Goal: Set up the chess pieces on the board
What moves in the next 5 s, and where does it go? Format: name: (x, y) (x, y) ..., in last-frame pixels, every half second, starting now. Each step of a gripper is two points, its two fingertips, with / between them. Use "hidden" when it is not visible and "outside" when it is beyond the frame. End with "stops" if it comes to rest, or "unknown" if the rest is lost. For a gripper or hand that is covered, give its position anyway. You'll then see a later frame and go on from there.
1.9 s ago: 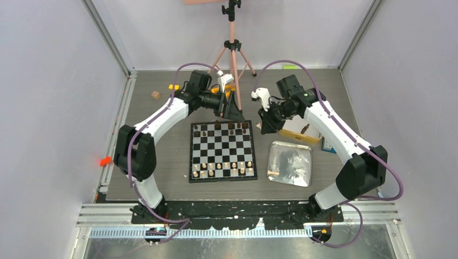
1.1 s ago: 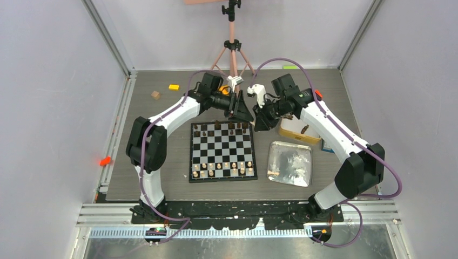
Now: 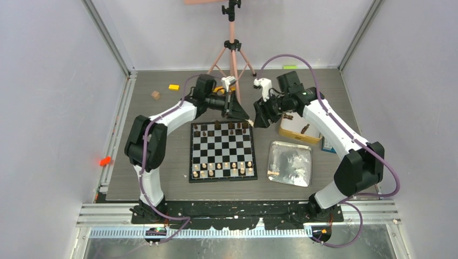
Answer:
light wooden chess piece: (250, 122) (246, 105) (246, 102) (247, 101) (245, 100) (246, 100) (240, 122) (234, 148) hidden hidden hidden
robot's left gripper: (248, 118)/(249, 117) (241, 101)/(241, 100) (241, 99)/(241, 98) (241, 97)/(241, 96) (240, 97)/(240, 96) (239, 101)/(239, 100) (217, 103)/(222, 105) (162, 111)/(177, 110) (142, 118)/(158, 113) stops
robot's right gripper: (255, 126)/(262, 119) (250, 103)/(256, 102) (246, 100)/(248, 102) (245, 97)/(246, 99) (245, 100)/(246, 101) (248, 101)/(249, 102) (252, 106)/(254, 106) (238, 147)/(239, 144) (225, 166)/(225, 163) (222, 168)/(222, 164) (221, 169)/(220, 166)

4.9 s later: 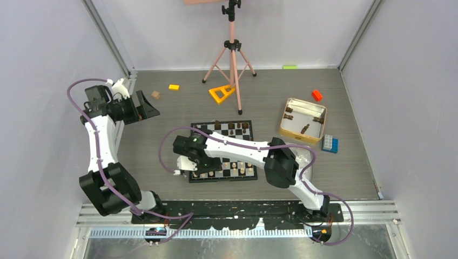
light wooden chess piece: hidden hidden hidden hidden hidden (273, 173) (273, 173) (273, 173) (273, 173) (273, 172) (264, 152)
robot's left gripper: (144, 117)/(158, 112) (144, 117)/(159, 112) (144, 117)/(159, 112) (144, 117)/(158, 112) (145, 118)/(159, 112) (147, 117)/(160, 112) (170, 115)/(183, 117) (173, 116)/(187, 118) (174, 116)/(187, 118) (173, 117)/(187, 119) (181, 114)/(193, 117)
robot's right gripper: (221, 169)/(220, 166) (218, 172)/(217, 168) (219, 173)/(219, 169) (220, 173)/(219, 169) (220, 176)/(218, 166) (232, 161)/(234, 147) (274, 167)/(280, 156) (277, 174)/(282, 165) (276, 176)/(280, 168) (276, 174)/(277, 170) (270, 155)/(271, 153)

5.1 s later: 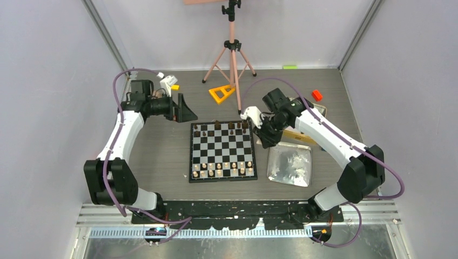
light wooden chess piece: (260, 142) (243, 128) (236, 124) (236, 124) (236, 124) (232, 116) (224, 100) (222, 94) stops
robot's left gripper: (187, 114)/(198, 117) (221, 112)/(227, 113) (233, 120)/(237, 119) (237, 121)/(239, 120) (237, 121)/(238, 121) (229, 115)/(230, 114) (218, 99)/(219, 98) (217, 90)/(217, 89) stops
robot's right gripper: (264, 147)/(265, 144) (244, 133)/(245, 131) (240, 129)/(241, 127) (239, 128)/(240, 125) (239, 127)/(241, 125) (237, 125)/(244, 116) (242, 98)/(251, 93) (237, 88)/(244, 86) (235, 90)/(242, 89) (235, 90)/(240, 89) (230, 88)/(235, 89)

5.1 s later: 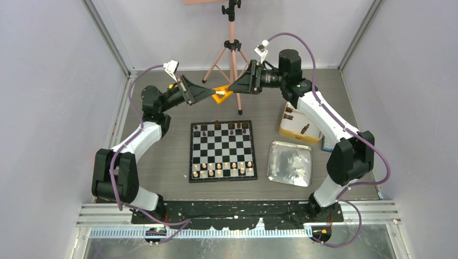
light wooden chess piece: (220, 93) (219, 92) (218, 92) (218, 92) (222, 96) (233, 110) hidden hidden hidden hidden hidden
robot's left gripper: (214, 91)/(215, 90) (214, 91)/(214, 90) (214, 91)/(214, 90) (214, 91)/(214, 91) (211, 98)/(214, 97) (180, 103)/(192, 102) (164, 116)/(182, 118) (154, 117)/(173, 118) (151, 118)/(170, 117) stops
robot's right gripper: (230, 88)/(234, 90) (224, 89)/(226, 91) (219, 92)/(221, 94) (219, 93)/(219, 93) (227, 96)/(227, 97) (238, 109)/(240, 108) (232, 149)/(233, 146) (229, 161)/(229, 158) (227, 165)/(227, 162) (228, 169)/(228, 165) (228, 170)/(228, 166)

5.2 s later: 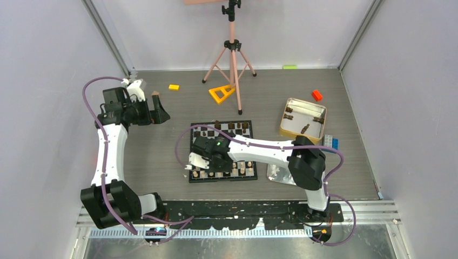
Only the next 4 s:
robot's right gripper: (228, 170)/(228, 166) (228, 171)/(227, 167) (228, 172)/(227, 169) (228, 174)/(227, 166) (228, 170)/(228, 154) (251, 131)/(262, 115) (291, 119)/(312, 114) (311, 117)/(334, 118) (311, 120)/(334, 122)

